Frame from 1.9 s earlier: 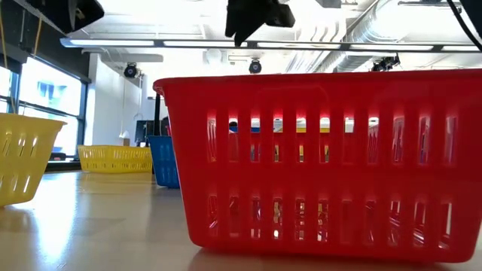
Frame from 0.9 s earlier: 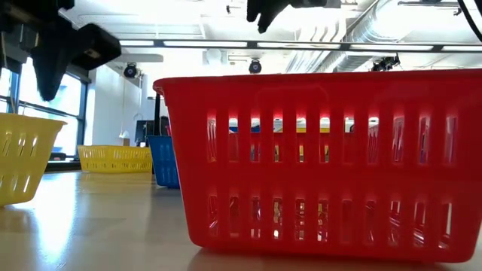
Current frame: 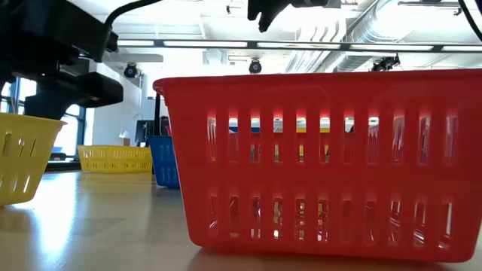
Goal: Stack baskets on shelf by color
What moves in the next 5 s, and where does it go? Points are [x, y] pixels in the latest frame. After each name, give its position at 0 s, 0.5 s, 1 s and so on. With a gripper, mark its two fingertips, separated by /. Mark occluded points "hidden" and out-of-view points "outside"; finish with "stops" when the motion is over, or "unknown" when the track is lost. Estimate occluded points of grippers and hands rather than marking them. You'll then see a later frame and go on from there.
yellow plastic basket: [20, 158] [26, 155] [39, 98] [68, 47] [120, 75] [148, 60] [172, 45] [182, 42] [202, 41] [225, 51] [249, 64]
robot's left gripper: [46, 172]/[14, 173] [20, 167]/[19, 167] [40, 118]/[40, 118] [71, 87]/[71, 87] [92, 90]/[92, 90] [116, 84]/[116, 84] [137, 78]/[137, 78] [146, 74]/[146, 74] [144, 78]/[150, 71] [158, 78]/[162, 68] [176, 75]/[179, 65]
robot's right gripper: [254, 21]/[261, 28] [258, 13]/[265, 21] [251, 1]/[254, 11] outside outside outside [222, 28]/[209, 31] [226, 39]/[225, 40] [229, 32]/[229, 32] [245, 35]/[245, 35] [272, 58]/[272, 58]

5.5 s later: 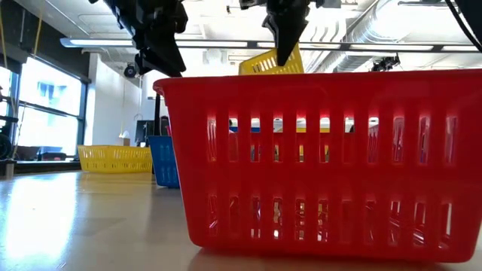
yellow plastic basket: [273, 77] [282, 84] [288, 66] [268, 62] [279, 75] [303, 104] [303, 115] [304, 126] [304, 126] [304, 128] [304, 133]
robot's right gripper: [281, 66]/[281, 66] [288, 75]/[288, 75] [293, 59]/[293, 59] [271, 54]/[271, 54] [283, 67]/[283, 67] [297, 93]/[297, 93] [305, 111]/[305, 111] stops

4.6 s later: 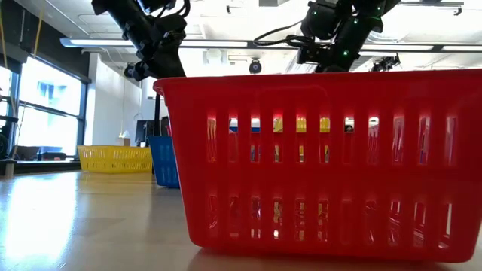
yellow plastic basket: [304, 128] [304, 134] stops
robot's right gripper: [310, 114]/[309, 113] [308, 113]/[308, 113] [318, 96]/[318, 96] [338, 72]/[338, 73] [368, 86]/[371, 86] [373, 103]/[376, 103] [397, 114]/[398, 115] [390, 99]/[391, 100] [384, 114]/[384, 114] [388, 132]/[388, 133] [387, 134]/[387, 134]

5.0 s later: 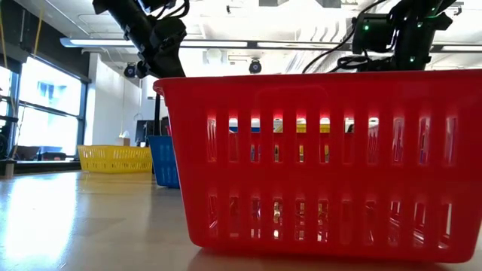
blue plastic basket: hidden hidden hidden hidden hidden hidden [338, 60] [318, 70] [285, 87] [252, 104] [252, 112]
robot's left gripper: [181, 87]/[185, 83] [181, 87]/[185, 83] [181, 87]/[185, 83] [181, 87]/[185, 83] [181, 87]/[185, 83] [181, 87]/[185, 84] [181, 87]/[185, 84] [180, 87]/[185, 84] [172, 93]/[177, 89] stops
robot's right gripper: [387, 134]/[387, 134] [393, 151]/[391, 149] [402, 166]/[400, 163] [399, 161]/[399, 161] [402, 140]/[402, 140] [375, 94]/[375, 94] [355, 66]/[355, 66] [298, 49]/[298, 49] [261, 69]/[261, 69] [252, 97]/[252, 97] [253, 103]/[253, 103]

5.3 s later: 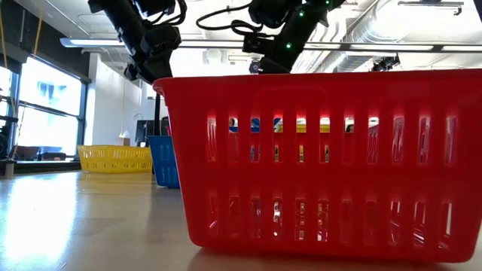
blue plastic basket: [253, 117] [252, 128] [251, 137] stops
robot's left gripper: [170, 94]/[174, 91] [170, 94]/[174, 91] [169, 94]/[174, 91] [160, 97]/[163, 92] [150, 84]/[148, 76] [128, 72]/[122, 61] [106, 64]/[98, 49] [118, 51]/[117, 33] [159, 9]/outside outside outside
robot's right gripper: [254, 104]/[254, 104] [251, 102]/[252, 101] [250, 97]/[251, 96] [261, 83]/[263, 85] [267, 63]/[272, 68] [318, 33]/[325, 42] [407, 8]/[415, 18] outside [404, 15]/[409, 23] [372, 29]/[377, 35] [369, 28]/[374, 35]

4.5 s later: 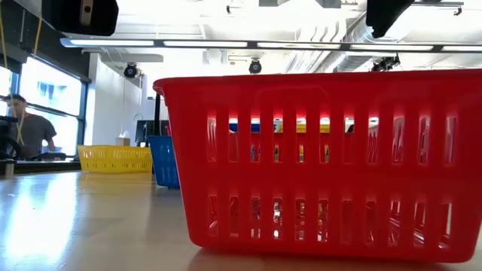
red plastic basket: [328, 163] [328, 163] [328, 163] [328, 163] [328, 163] [328, 163] [299, 151] [224, 120] [208, 73] [214, 51] [209, 54]
robot's left gripper: outside outside outside [198, 26]/outside [212, 92]/[229, 69] [216, 126]/[235, 106] [220, 169]/[241, 151] [217, 180]/[225, 173] [227, 154]/[228, 153] [227, 60]/[227, 59] [197, 55]/[197, 55]
robot's right gripper: [372, 29]/[377, 35] [369, 28]/[374, 35] [359, 32]/[364, 38] [342, 40]/[348, 45] [338, 39]/[345, 45] [337, 38]/[343, 44] [337, 38]/[343, 44] [337, 38]/[343, 44] [337, 38]/[343, 44] [318, 41]/[325, 43] [313, 53]/[320, 55]

